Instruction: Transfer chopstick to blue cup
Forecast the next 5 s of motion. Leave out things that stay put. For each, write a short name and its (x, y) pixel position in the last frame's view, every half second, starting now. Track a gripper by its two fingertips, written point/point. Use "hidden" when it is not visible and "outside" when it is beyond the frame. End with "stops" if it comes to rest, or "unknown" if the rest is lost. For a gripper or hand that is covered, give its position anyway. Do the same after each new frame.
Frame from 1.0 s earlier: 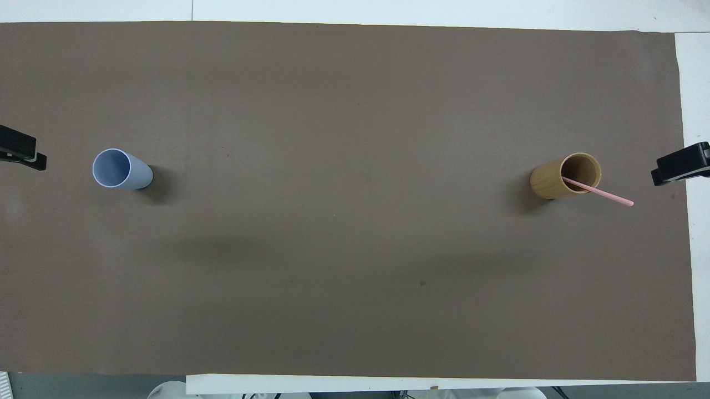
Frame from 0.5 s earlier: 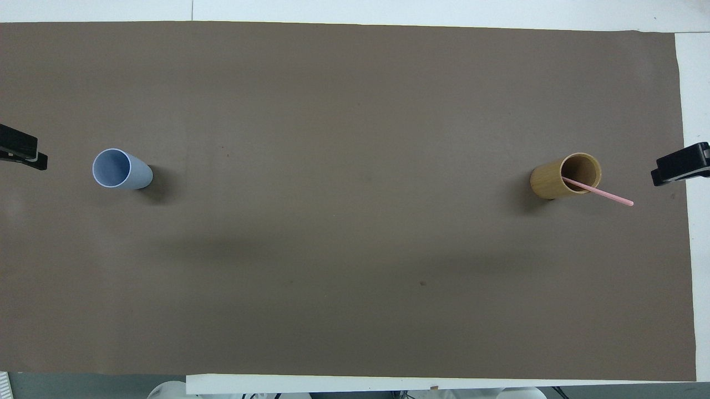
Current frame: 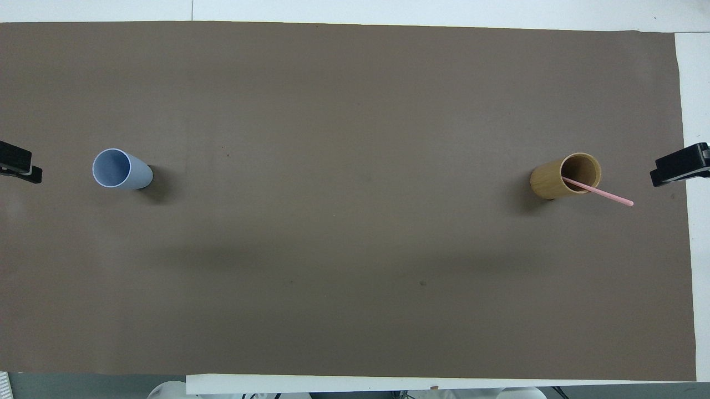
blue cup: (121, 170) (121, 170) (122, 170) (171, 167) (274, 185) (322, 193) (328, 193) (328, 193) hidden hidden (328, 193)
pink chopstick: (591, 188) (591, 188) (591, 188) (591, 188) (592, 188) (621, 175) (602, 172) (470, 198) hidden hidden (337, 214)
robot's left gripper: (32, 174)/outside (77, 158)/(27, 165) (108, 168)/(68, 174) (110, 174)/(105, 174) (266, 188)/(264, 189) (311, 201)/(308, 202) (320, 182)/(286, 198) (203, 156)/(155, 172) (28, 163)/outside (25, 152)/outside (21, 152)/outside
robot's right gripper: outside/(657, 181) (699, 166)/(638, 176) (626, 173)/(583, 185) (614, 192)/(586, 203) (605, 201)/(601, 203) (634, 192)/(631, 194) (659, 184)/(654, 186) (470, 198)/(465, 198) (333, 220)/(328, 218) (338, 228)/(334, 227) (356, 207)/(335, 202)

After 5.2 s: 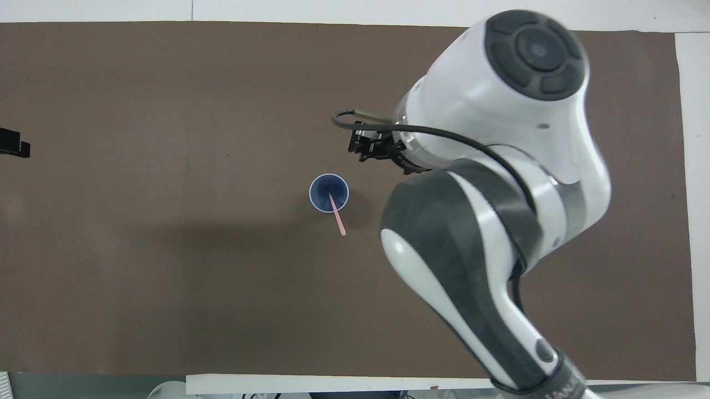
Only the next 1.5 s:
robot's right gripper: (390, 179)/(356, 170) (620, 123)/(560, 118) outside/(647, 158) outside/(657, 166)

